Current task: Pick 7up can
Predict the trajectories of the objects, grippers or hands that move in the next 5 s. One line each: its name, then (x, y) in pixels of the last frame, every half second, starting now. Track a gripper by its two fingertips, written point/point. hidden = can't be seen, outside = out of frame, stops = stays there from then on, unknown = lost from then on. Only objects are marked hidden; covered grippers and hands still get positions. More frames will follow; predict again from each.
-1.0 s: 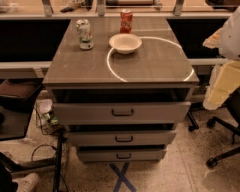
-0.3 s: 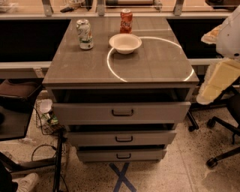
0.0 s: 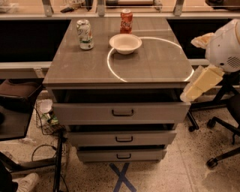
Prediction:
robot gripper: (183, 98)/(192, 42) (166, 81)/(185, 29) (151, 66)/(180, 20) (147, 64)/(175, 19) (132, 57)/(158, 18) (117, 54)/(143, 18) (104, 50)/(129, 18) (95, 46)/(120, 18) (88, 41)/(113, 18) (83, 40)/(109, 19) (79, 40)/(105, 23)

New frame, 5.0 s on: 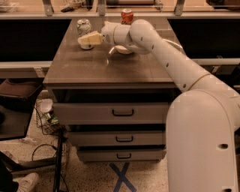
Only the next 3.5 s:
white and green 7up can: (85, 35) (85, 35) (85, 35) (84, 35) (83, 35) (82, 35) (83, 29) (84, 22)
robot gripper: (79, 40)/(105, 23) (77, 39)/(102, 23) (74, 36)/(97, 22) (76, 33)/(87, 23) (75, 32)/(86, 24) (74, 33)/(85, 24) (74, 26)/(86, 17) (76, 20)/(88, 11)

